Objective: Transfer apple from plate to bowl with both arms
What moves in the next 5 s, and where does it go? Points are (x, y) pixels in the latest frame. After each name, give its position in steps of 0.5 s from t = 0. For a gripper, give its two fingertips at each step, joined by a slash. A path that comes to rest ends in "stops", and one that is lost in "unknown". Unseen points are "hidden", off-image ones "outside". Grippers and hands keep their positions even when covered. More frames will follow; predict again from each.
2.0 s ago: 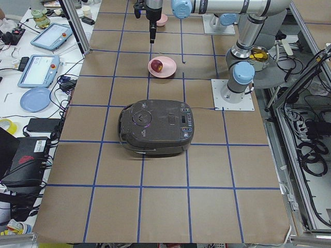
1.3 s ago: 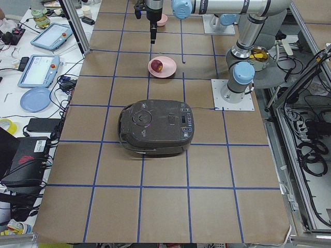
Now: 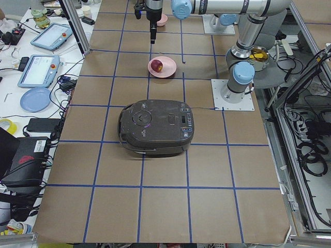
red apple: (157, 66) (157, 66) (157, 66) (157, 66) (157, 66) (157, 66) (157, 66) (157, 66) (157, 66) (157, 65) (154, 58)
robot's left gripper: (153, 45)/(153, 35) (153, 45)/(152, 35) (153, 45)/(152, 35) (152, 46)/(152, 36) (153, 48)/(152, 38) (154, 60)/(149, 50) (156, 67)/(149, 59) (156, 69)/(149, 62) (159, 71)/(152, 64) (159, 71)/(154, 65) (156, 66)/(152, 59)
robot's right gripper: outside outside outside outside outside outside outside outside (161, 16)/(161, 10) (162, 21)/(162, 16) (161, 20)/(161, 19)

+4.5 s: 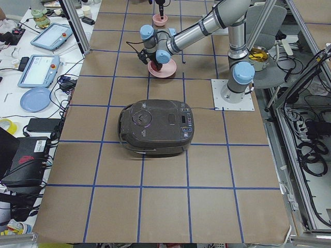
red apple: (157, 66) (154, 59) (152, 52) (152, 47) (154, 43) (157, 40) (157, 38) (156, 36) (157, 36) stops
small pink bowl: (160, 20) hidden hidden hidden hidden (160, 39) stops
robot's left gripper: (159, 71)/(154, 65) (156, 66)/(152, 59) (151, 58)/(150, 51) (152, 52)/(152, 44) (156, 47)/(156, 40) (157, 45)/(157, 38) (156, 45)/(156, 38) (155, 41)/(153, 34) (155, 39)/(153, 32) (158, 41)/(155, 35) (159, 44)/(157, 38)
robot's right gripper: (162, 21)/(162, 16) (161, 20)/(161, 19) (160, 22)/(160, 22) (159, 32)/(159, 31) (161, 36)/(161, 35) (160, 37)/(161, 34) (155, 30)/(157, 23) (156, 2)/outside outside outside outside

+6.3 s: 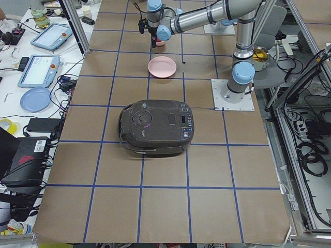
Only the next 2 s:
robot's left gripper: (154, 49)/(153, 38) (151, 52)/(151, 41) (150, 44)/(149, 33) (153, 40)/(152, 30) (153, 40)/(153, 30)

